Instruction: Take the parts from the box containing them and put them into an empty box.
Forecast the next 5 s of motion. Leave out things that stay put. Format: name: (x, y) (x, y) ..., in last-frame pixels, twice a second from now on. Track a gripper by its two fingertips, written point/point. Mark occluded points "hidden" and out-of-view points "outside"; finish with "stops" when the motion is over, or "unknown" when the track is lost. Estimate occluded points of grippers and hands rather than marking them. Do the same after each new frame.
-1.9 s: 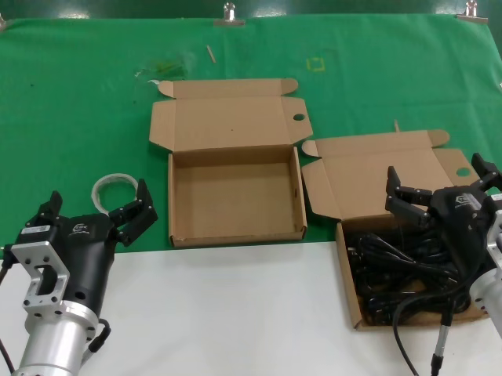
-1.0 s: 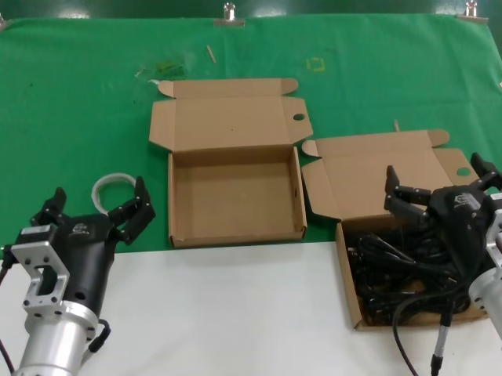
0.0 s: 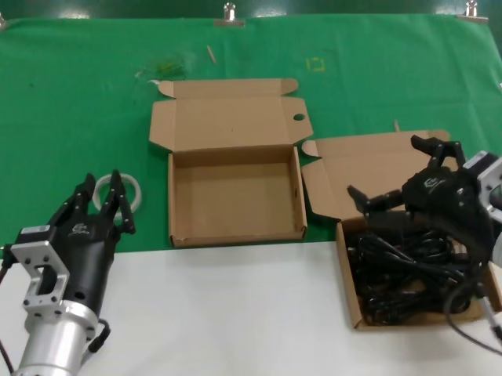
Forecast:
bundled black power cable: (409, 261) (409, 261) (409, 261) (409, 261) (409, 261) (409, 261) (410, 253) (406, 252) (344, 229) (282, 205) (234, 187)
robot's left gripper: (89, 177)/(115, 173) (97, 174)/(107, 173) stops
robot's right gripper: (351, 192)/(412, 143) (387, 258)/(416, 188) (430, 317)/(424, 238) (441, 309)/(433, 236) (437, 306)/(430, 238) (432, 295)/(428, 242) (422, 279)/(421, 249) (421, 259)/(421, 247) (375, 213)/(374, 203) (289, 191)/(289, 181) (238, 195)/(237, 186)

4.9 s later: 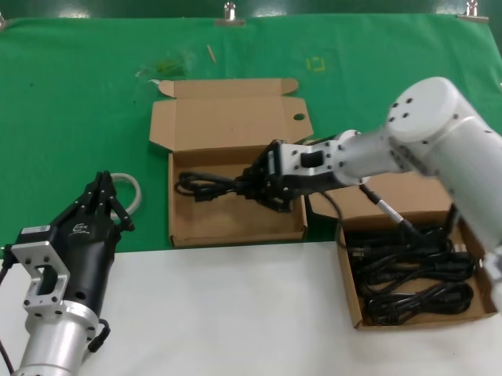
bundled black power cable: (233, 186) (236, 191) (240, 197) stops
robot's left gripper: (99, 174)/(106, 173) (99, 174)/(106, 173) (99, 174)/(106, 173) (99, 174)/(106, 173) (99, 174)/(106, 173) (98, 174)/(107, 173) (85, 178)/(119, 174) (68, 185)/(133, 177) (60, 190)/(139, 180) stops
robot's right gripper: (243, 193)/(242, 183) (244, 199)/(242, 189) (250, 200)/(249, 188) (253, 178)/(255, 151) (269, 150)/(286, 112) (270, 160)/(298, 104) (280, 165)/(327, 103) (298, 162)/(357, 110) (326, 162)/(394, 123) (361, 164)/(438, 140) (394, 169)/(476, 157)

